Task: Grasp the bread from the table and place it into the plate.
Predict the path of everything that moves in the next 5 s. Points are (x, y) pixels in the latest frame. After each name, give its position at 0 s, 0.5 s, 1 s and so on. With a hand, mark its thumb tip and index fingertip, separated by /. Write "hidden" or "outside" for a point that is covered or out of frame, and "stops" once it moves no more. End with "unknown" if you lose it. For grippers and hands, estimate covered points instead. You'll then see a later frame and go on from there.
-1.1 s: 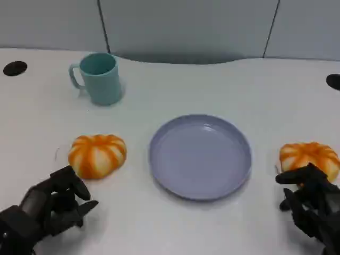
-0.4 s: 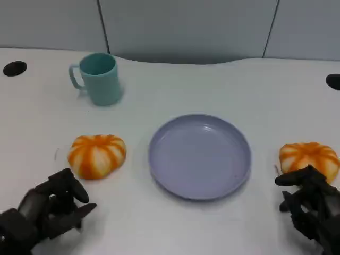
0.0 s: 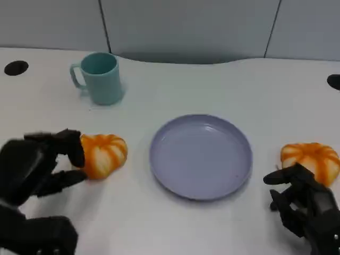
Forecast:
orange striped bread roll: (97, 157) (97, 157) (97, 157) (98, 156) (100, 157) (101, 155) (128, 121) (181, 119) (201, 139) (195, 150) (192, 159)
left robot hand: (86, 175)/(81, 165) (83, 186)/(110, 129) (87, 179)/(114, 126) (92, 173)/(116, 129) (97, 173)/(118, 138) (98, 171)/(115, 141) (129, 143)/(138, 110) (177, 143)/(192, 111) (193, 158)/(220, 125) (188, 166)/(226, 124) (179, 148)/(214, 86)
right robot hand: (270, 190)/(264, 180) (269, 190)/(263, 180) (270, 192)/(263, 181) (272, 195)/(264, 185) (275, 196)/(265, 186) (276, 195)/(266, 186) (274, 195)/(265, 186) (272, 194)/(263, 186) (271, 194)/(262, 187) (270, 196)/(261, 188) (268, 196)/(260, 188)

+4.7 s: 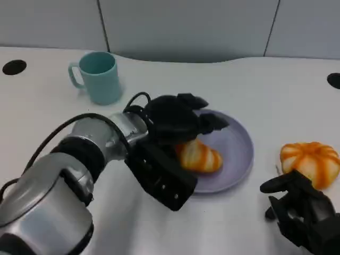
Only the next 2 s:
orange striped bread roll: (193, 154) (191, 161) stops
left robot hand: (186, 168)/(228, 124) (175, 134)/(205, 61) (95, 171)/(97, 124) (96, 185)/(93, 155) (98, 199)/(89, 186)
right robot hand: (269, 197)/(261, 189) (268, 196)/(259, 188) (273, 196)/(264, 188) (277, 196)/(268, 188) (281, 196)/(272, 188)

